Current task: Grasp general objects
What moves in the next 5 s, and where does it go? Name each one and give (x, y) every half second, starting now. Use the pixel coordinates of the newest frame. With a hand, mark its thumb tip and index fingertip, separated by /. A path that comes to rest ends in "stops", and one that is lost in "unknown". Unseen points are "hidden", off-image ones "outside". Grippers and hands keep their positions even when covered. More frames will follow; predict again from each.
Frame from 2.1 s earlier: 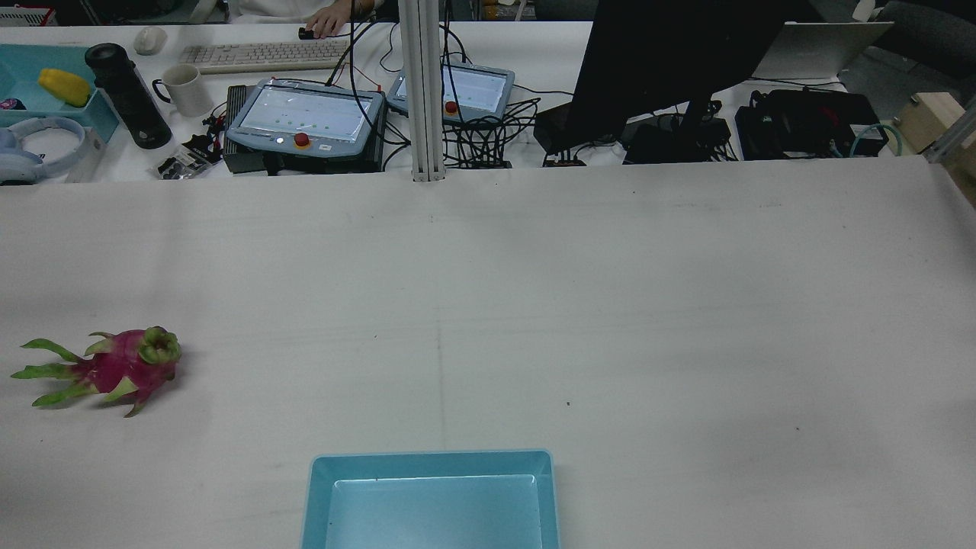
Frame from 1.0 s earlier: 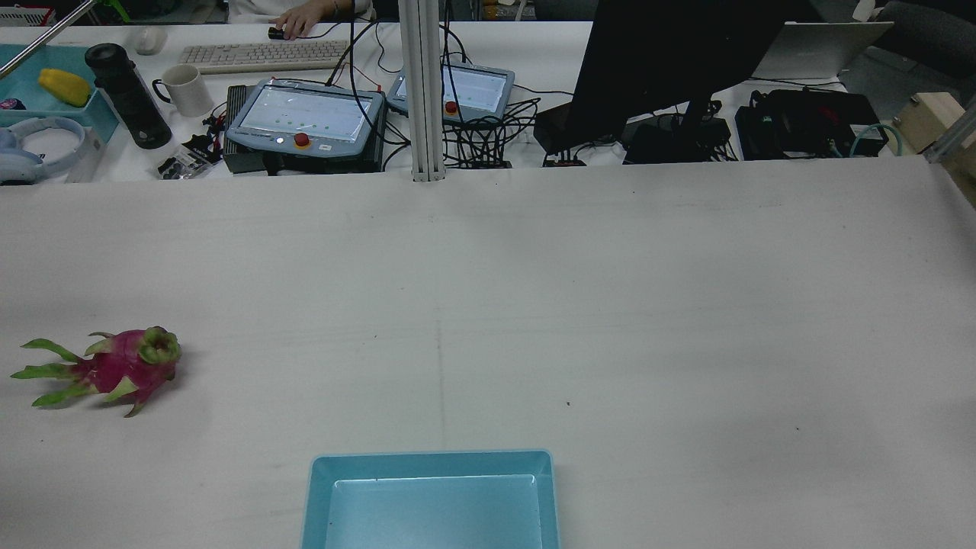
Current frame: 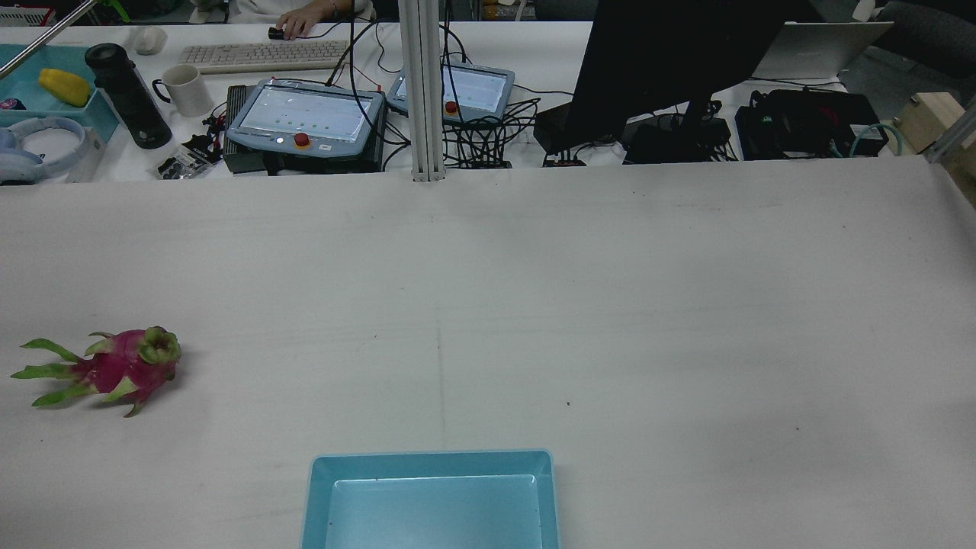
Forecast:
white robot hand: outside outside outside outside (4, 290)/(93, 163) (36, 363)/(153, 220) (33, 367)/(142, 227) (7, 378)/(107, 227) (0, 383)/(87, 231) (0, 385)/(72, 237) (0, 382)/(63, 233)
human hand on the left: outside outside outside outside outside outside outside outside outside (219, 5)/(211, 10) (229, 18)/(222, 27)

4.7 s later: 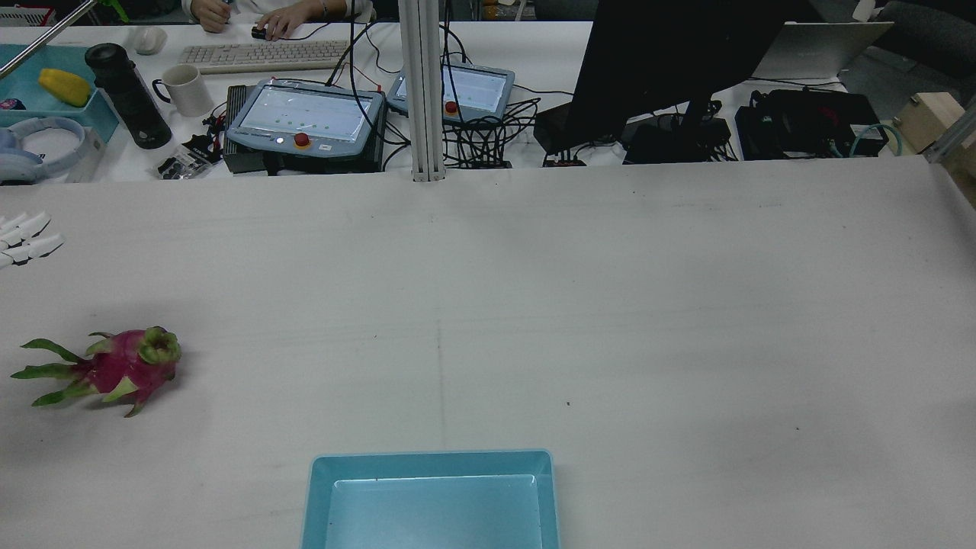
white robot hand: (0, 387)/(63, 239) (1, 379)/(64, 229) (33, 390)/(96, 240) (66, 401)/(127, 251) (96, 411)/(156, 262) (108, 416)/(160, 276) (120, 421)/(164, 289) (134, 409)/(166, 281) (130, 413)/(157, 287) (143, 407)/(172, 295) (142, 417)/(175, 305)

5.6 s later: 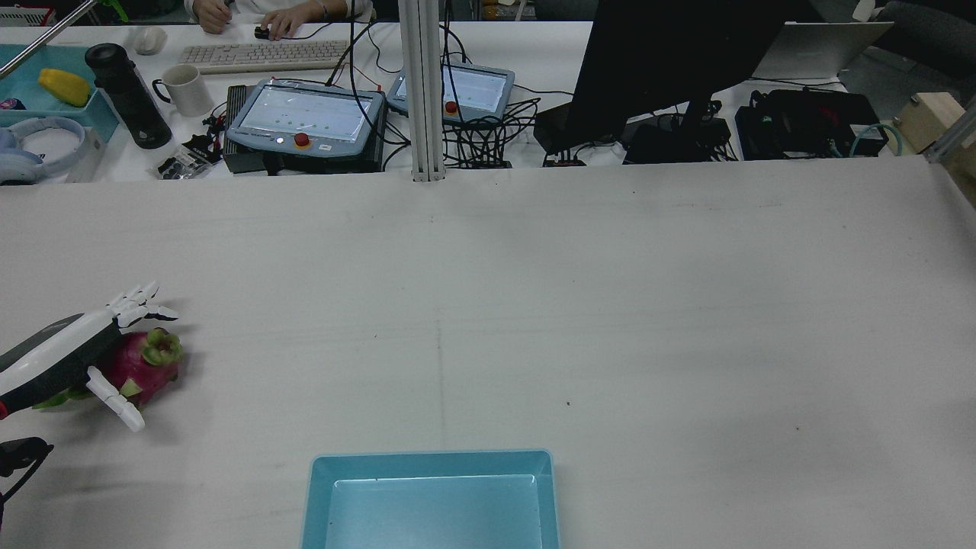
white robot hand: (140, 427)/(178, 317) (151, 410)/(171, 314) (162, 397)/(175, 310) (162, 401)/(172, 318) (166, 389)/(173, 325) (171, 378)/(176, 326) (172, 377)/(175, 326) (170, 378)/(172, 324) (169, 378)/(169, 323) (151, 388)/(159, 317) (112, 407)/(127, 323)

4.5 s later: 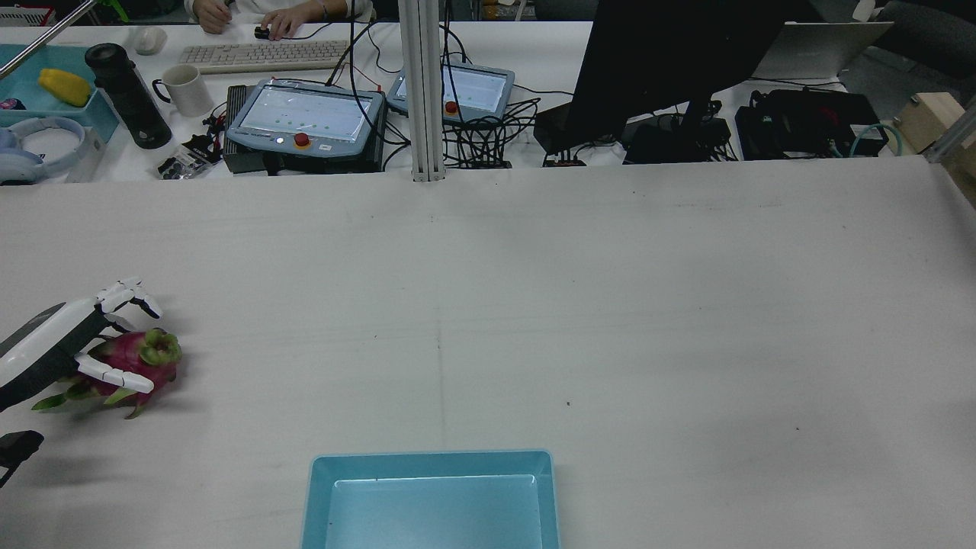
pink dragon fruit: (122, 369) (122, 369) (122, 369) (122, 369) (122, 369) (122, 369) (123, 369) (125, 371) (134, 370) (143, 362) (155, 338)
white robot hand: (152, 387)/(160, 317) (114, 406)/(128, 322) (95, 418)/(113, 325) (97, 419)/(114, 326) (110, 415)/(127, 322) (125, 413)/(146, 318) (124, 422)/(145, 329) (128, 418)/(135, 331) (142, 410)/(149, 329) (156, 399)/(161, 321) (168, 379)/(164, 297)

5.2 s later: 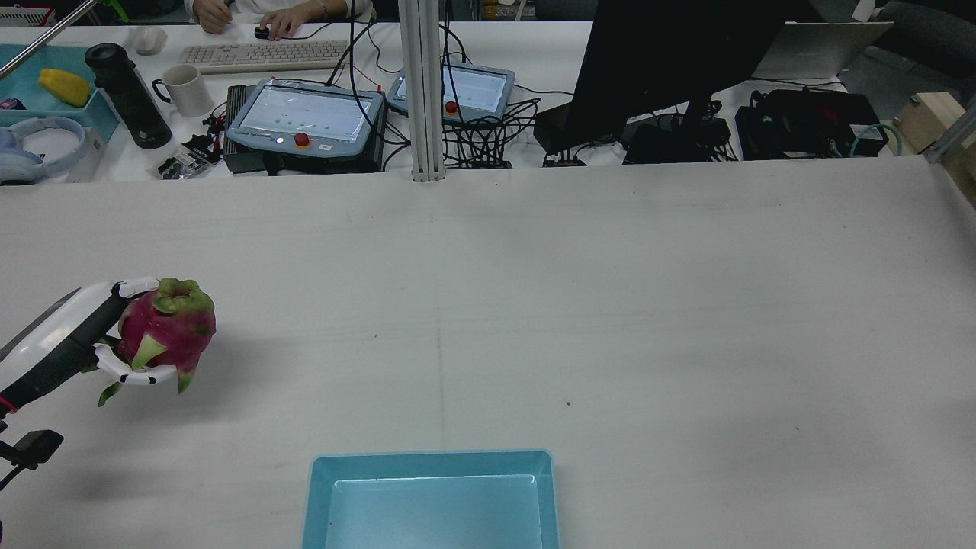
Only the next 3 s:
pink dragon fruit: (160, 328) (251, 368) (342, 408) (412, 447) (442, 482) (485, 523) (508, 540)
white robot hand: (174, 371)/(165, 287) (252, 412)/(265, 323) (329, 453)/(365, 360) (386, 494)/(449, 391) (401, 534)/(502, 412) (389, 536)/(505, 392) (369, 448)/(436, 336)

